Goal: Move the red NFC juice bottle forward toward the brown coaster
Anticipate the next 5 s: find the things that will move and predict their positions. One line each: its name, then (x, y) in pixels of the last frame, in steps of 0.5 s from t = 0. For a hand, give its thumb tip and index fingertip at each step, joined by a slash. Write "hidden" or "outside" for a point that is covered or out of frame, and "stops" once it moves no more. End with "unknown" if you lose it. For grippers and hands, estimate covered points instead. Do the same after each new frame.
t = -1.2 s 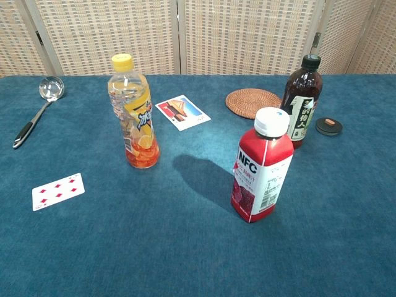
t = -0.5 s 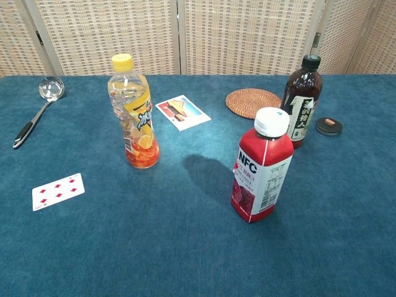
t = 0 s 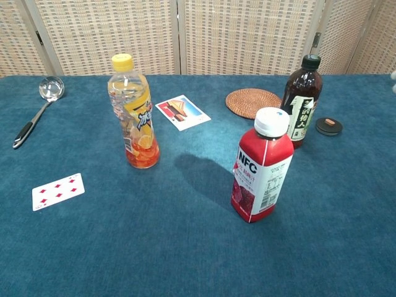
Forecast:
red NFC juice bottle: (260, 168) (260, 168) (260, 168) (260, 168) (260, 168) (262, 159) (260, 128) (247, 101) (236, 95) (229, 98) (226, 106)
five-fingered robot hand: (395, 145)/(391, 76) (352, 158)/(311, 93) (312, 169)/(271, 108) (289, 175)/(247, 116) (276, 179)/(238, 128) (271, 171)/(242, 126) (265, 140)/(246, 96) (249, 113)/(237, 70) (236, 105)/(227, 65) (229, 106)/(223, 69) (225, 113)/(221, 78)

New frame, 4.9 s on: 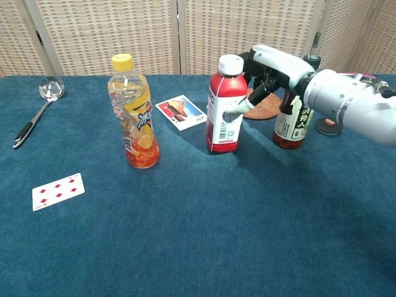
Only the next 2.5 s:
five-fingered robot hand: (225, 112)/(220, 77) (226, 119)/(224, 84) (228, 121)/(215, 77) (238, 103)/(223, 41) (282, 86)/(257, 12) (328, 84)/(296, 0)

